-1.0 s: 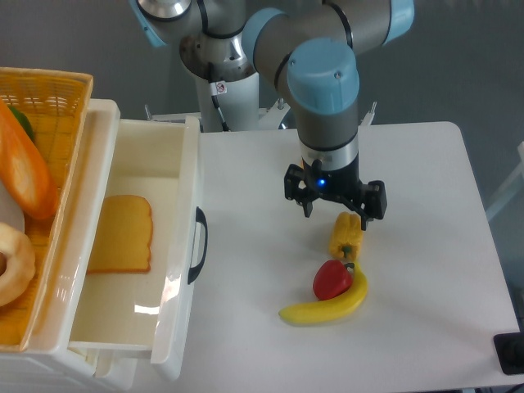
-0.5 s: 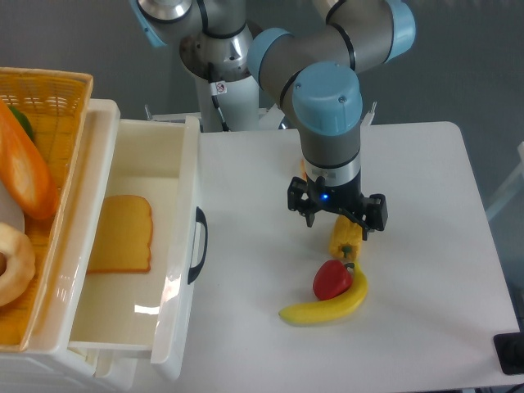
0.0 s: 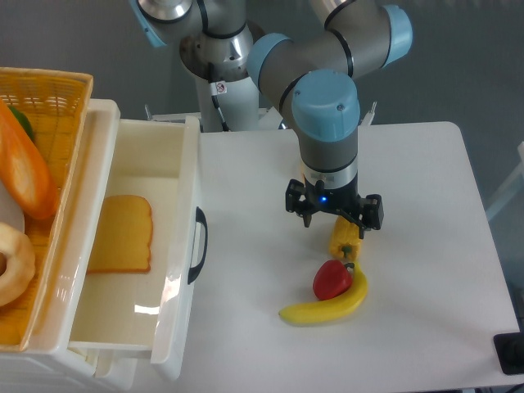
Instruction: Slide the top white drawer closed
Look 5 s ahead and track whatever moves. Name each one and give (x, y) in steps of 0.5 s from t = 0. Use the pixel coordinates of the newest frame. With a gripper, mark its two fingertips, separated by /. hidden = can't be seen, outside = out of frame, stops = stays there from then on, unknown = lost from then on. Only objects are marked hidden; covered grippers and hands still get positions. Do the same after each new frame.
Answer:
top white drawer with black handle: (138, 242) (138, 242) (138, 242) (138, 242) (138, 242) (138, 242) (136, 242) (133, 241) (120, 240) (102, 239) (85, 238)
gripper: (361, 234)/(311, 223) (352, 229)/(303, 224) (337, 233)/(287, 233) (306, 251)/(258, 250) (286, 258)/(239, 257) (277, 260)/(229, 259) (273, 261)/(225, 259) (269, 261)/(220, 259) (258, 262)/(209, 259) (241, 265)/(192, 259) (222, 266)/(173, 258)

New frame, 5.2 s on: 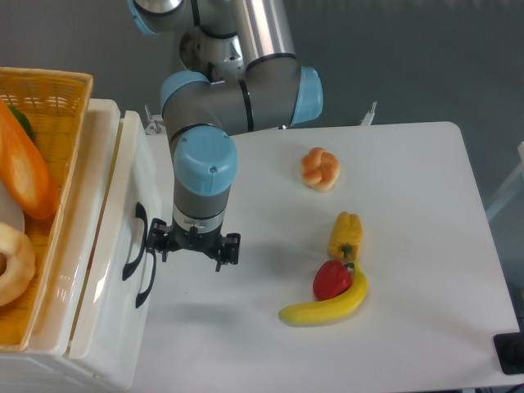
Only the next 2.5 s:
gripper: (217, 266)/(168, 257) (211, 265)/(163, 256) (212, 266)/(163, 256) (259, 267)/(209, 260) (339, 257)/(290, 242) (433, 208)/(382, 192)

